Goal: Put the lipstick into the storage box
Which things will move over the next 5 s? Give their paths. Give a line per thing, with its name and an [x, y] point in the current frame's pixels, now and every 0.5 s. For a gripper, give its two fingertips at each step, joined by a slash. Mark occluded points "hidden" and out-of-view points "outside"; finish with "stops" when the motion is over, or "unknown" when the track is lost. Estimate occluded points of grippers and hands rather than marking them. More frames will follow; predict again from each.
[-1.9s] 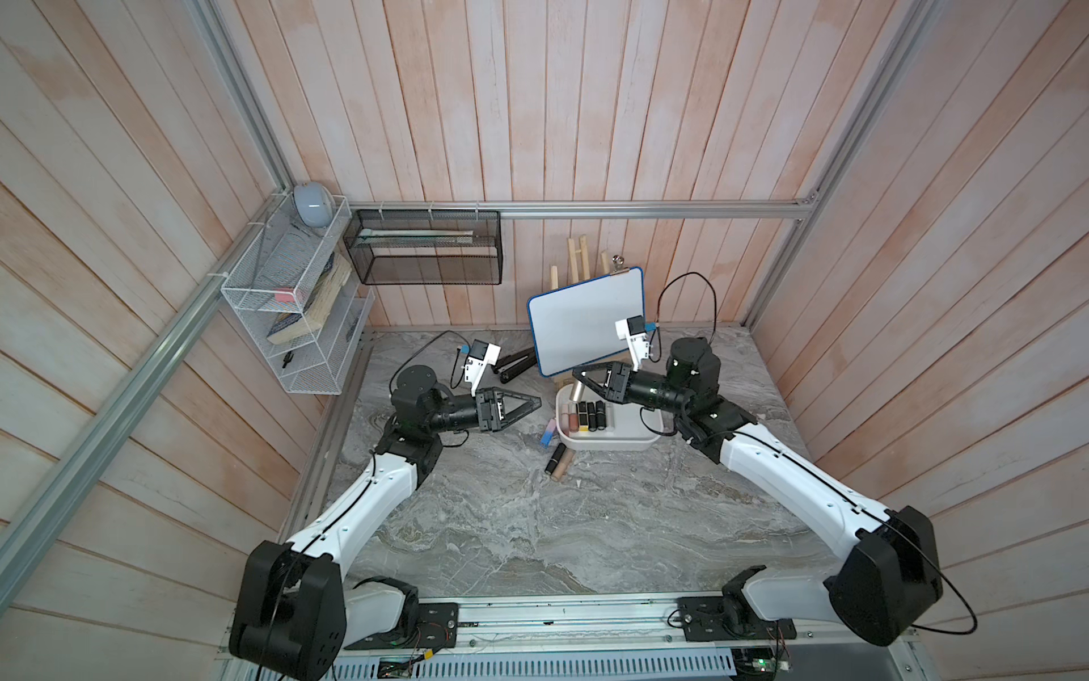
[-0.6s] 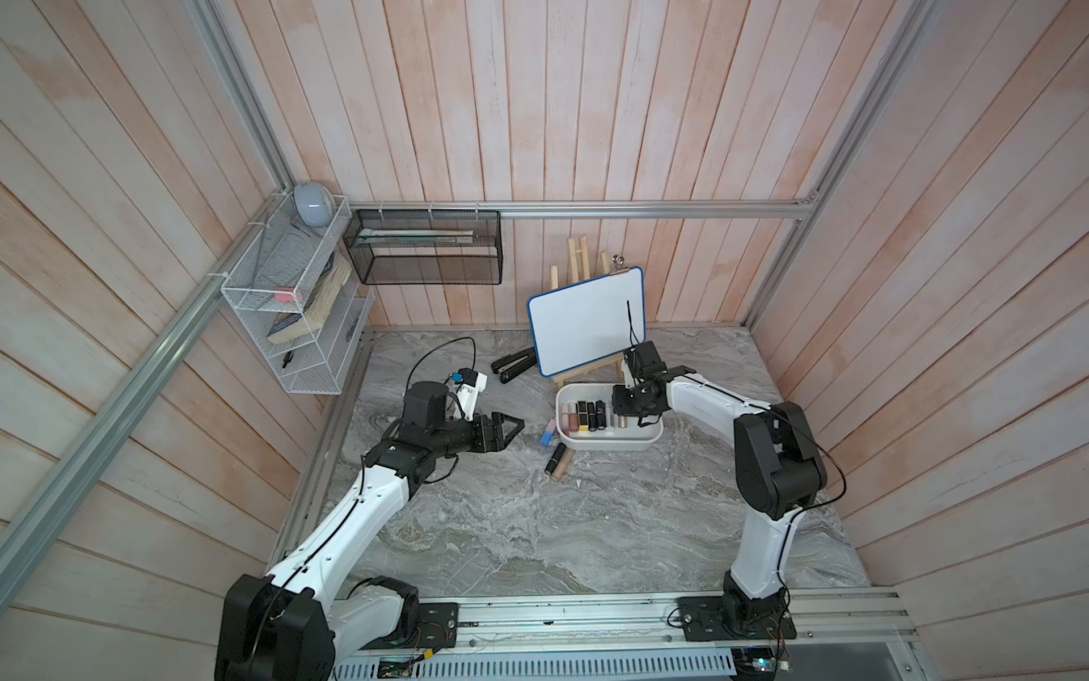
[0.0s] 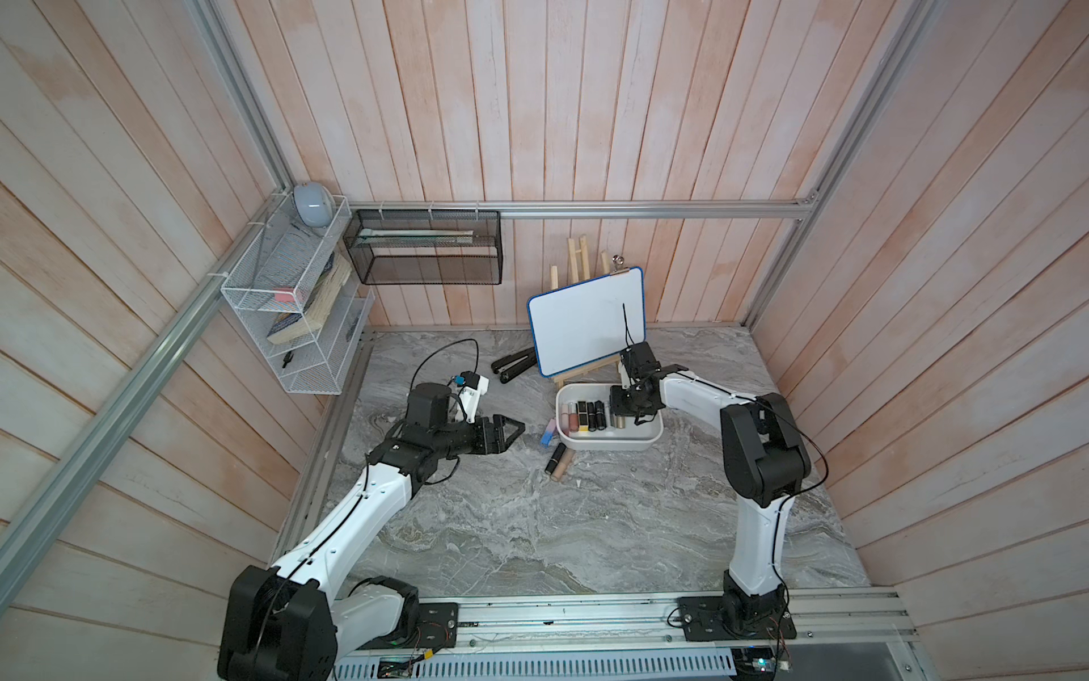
blue and pink lipstick: [550, 432] [550, 432] [550, 432] [550, 432] [550, 432] [550, 432] hidden hidden hidden hidden [519, 405]
robot's left gripper: [499, 428]/[524, 428] [499, 428]/[524, 428] [505, 432]/[530, 433] [512, 447]/[540, 452] [518, 447]/[544, 453] [522, 439]/[548, 445] [527, 434]/[552, 441] [528, 431]/[547, 437] [536, 427]/[548, 432] [532, 437]/[540, 440] [516, 414]/[524, 414]

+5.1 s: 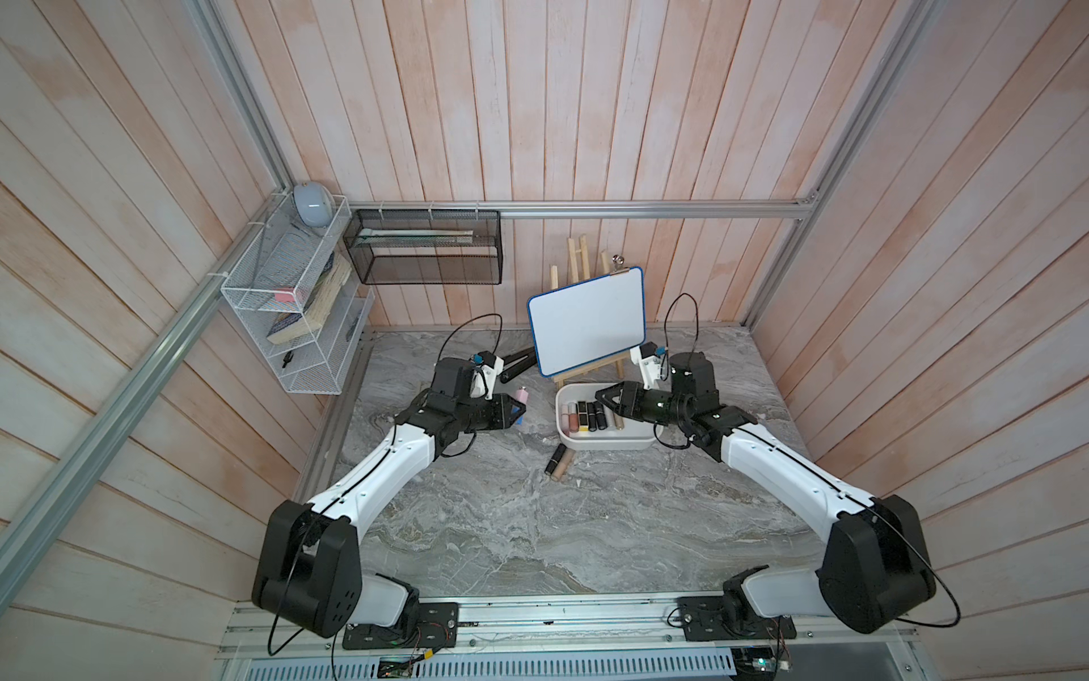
blue and pink lipstick: [519, 405] [538, 402] [538, 400] [539, 403] [539, 404] [545, 401] [569, 398] [609, 407] [632, 413] stops
robot's left gripper: [517, 410]/[524, 409] [538, 404]/[540, 403] [542, 402]/[541, 402] [544, 405]/[543, 404] [544, 406]/[543, 405] [544, 408]/[544, 407] [522, 390]/[529, 391] [492, 417]/[519, 417] [496, 436]/[526, 440] stops
robot's right gripper: [597, 395]/[605, 398] [582, 384]/[585, 386] [562, 383]/[564, 382] [547, 383]/[549, 383] [537, 389]/[539, 389] [537, 388]/[538, 388] [576, 368]/[579, 370] [618, 380]/[626, 381] [630, 402]/[638, 401] [627, 407]/[635, 406] [621, 405]/[629, 404]

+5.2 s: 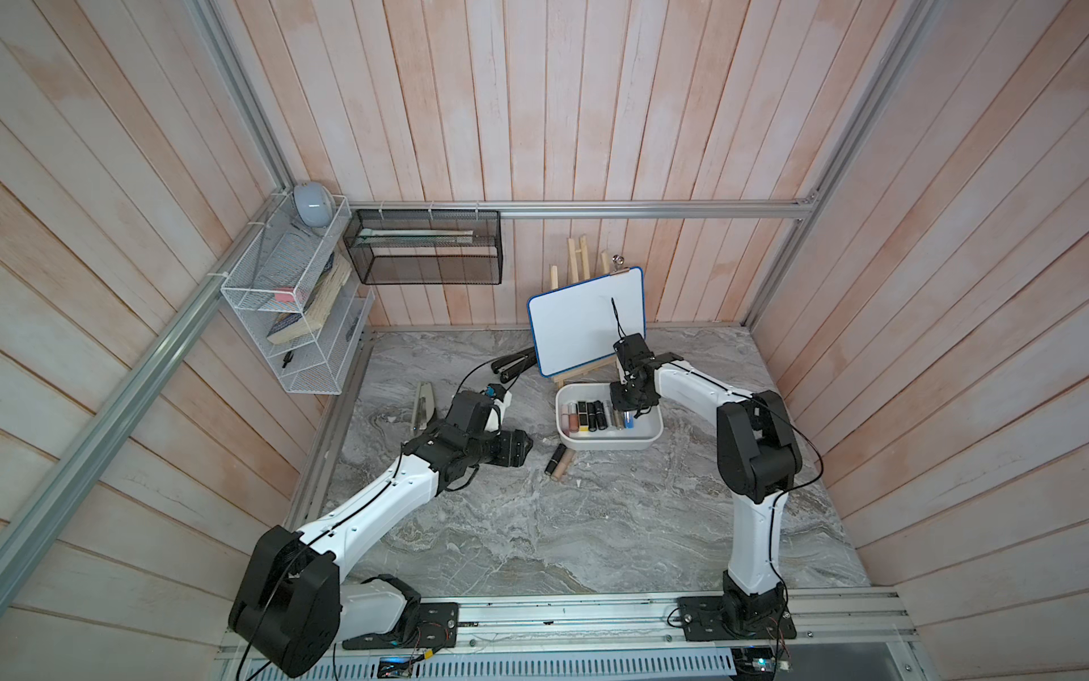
robot's left gripper: [503, 440]/[532, 444] [504, 441]/[534, 446] [506, 445]/[537, 450] [521, 464]/[552, 475] [527, 461]/[552, 471] [534, 457]/[556, 466] [533, 461]/[554, 470] [534, 462]/[552, 471] [541, 460]/[555, 467] [544, 463]/[552, 468] [538, 470]/[545, 473]

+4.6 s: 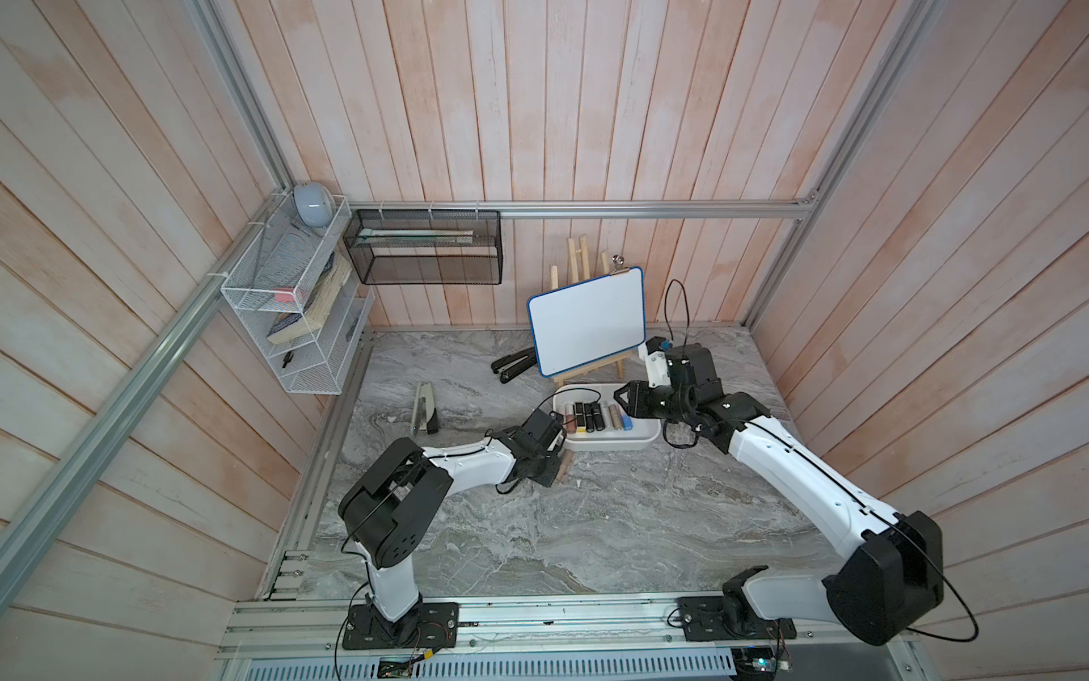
black lipstick: hidden [548, 451] [549, 437] [549, 423] [550, 421] [559, 417] [603, 400] [633, 406] [640, 411] stops
robot's left gripper: [543, 466]/[550, 469] [532, 471]/[539, 474] [524, 431]/[531, 432] [549, 422]/[553, 424] [550, 421]/[554, 422] [533, 409]/[547, 413] [508, 419]/[531, 420] [516, 446]/[543, 449] [520, 457]/[548, 461] stops
robot's right gripper: [615, 395]/[628, 395] [611, 392]/[623, 393] [578, 397]/[587, 399] [549, 398]/[555, 397] [544, 400]/[546, 399] [545, 400]/[548, 400] [602, 374]/[610, 375] [629, 391]/[637, 391] [633, 400]/[641, 399] stops

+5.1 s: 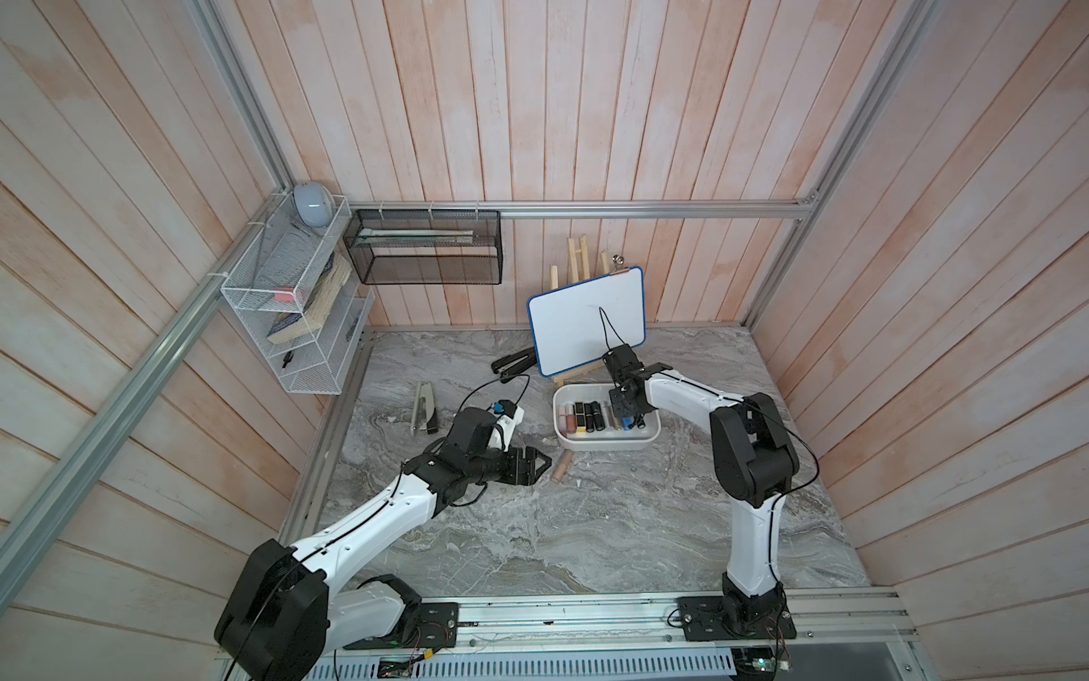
tan lipstick: [563, 465] [563, 465] [563, 465] [563, 465] [563, 465] hidden hidden hidden [542, 438] [546, 416] [550, 415]
robot's left gripper: [522, 459]/[550, 463] [521, 460]/[549, 464] [526, 475]/[556, 483] [537, 473]/[563, 484] [543, 473]/[563, 484] [548, 470]/[564, 480] [552, 470]/[559, 475] [543, 481]/[550, 485] [531, 448]/[538, 450] [546, 429]/[550, 430] [549, 426]/[552, 427]
robot's right gripper: [628, 406]/[638, 404] [625, 406]/[636, 404] [616, 390]/[629, 390] [625, 406]/[638, 409] [628, 407]/[640, 410] [632, 408]/[644, 411] [632, 407]/[644, 410] [625, 405]/[635, 409] [589, 411]/[598, 416] [560, 400]/[564, 402] [549, 404]/[552, 404]

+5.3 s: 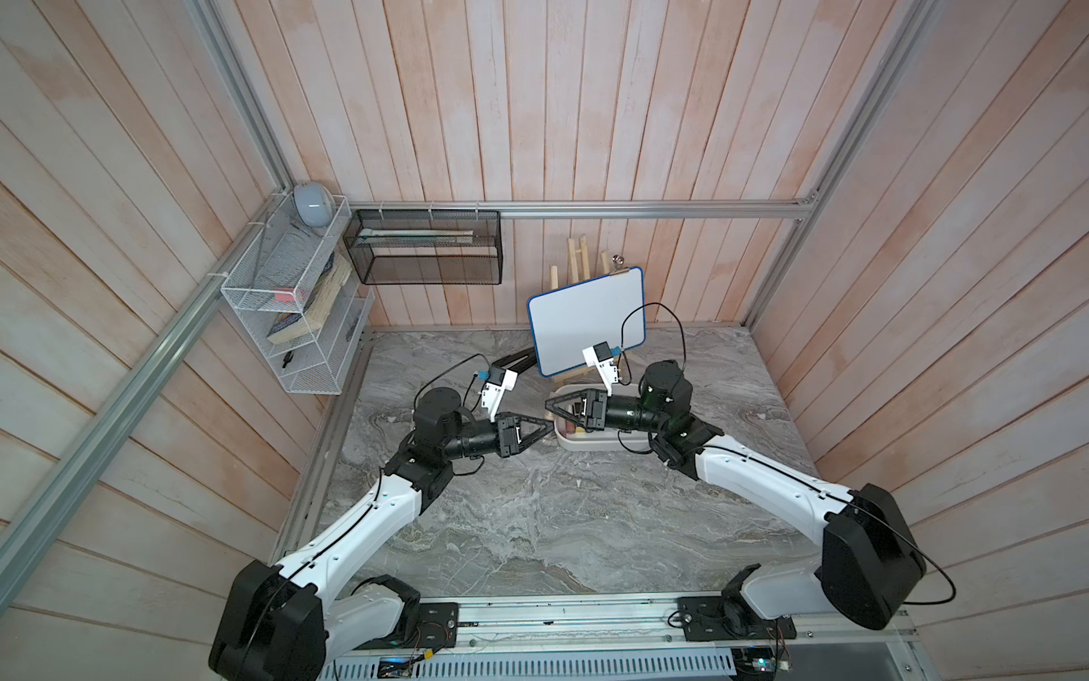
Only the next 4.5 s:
tan lipstick: [550, 415] [564, 409] [578, 403] [595, 401] [618, 408] [626, 412] stops
robot's left gripper: [549, 425]/[553, 426] [549, 425]/[552, 426] [531, 417]/[544, 421] [507, 420]/[532, 423] [514, 441]/[541, 445] stops
robot's right gripper: [546, 405]/[549, 405] [544, 406]/[546, 406] [546, 404]/[548, 404] [594, 383]/[602, 383] [618, 399]/[627, 398] [628, 403]/[635, 401] [627, 404]/[636, 401] [622, 405]/[634, 402] [631, 401]/[642, 403] [620, 397]/[630, 400]

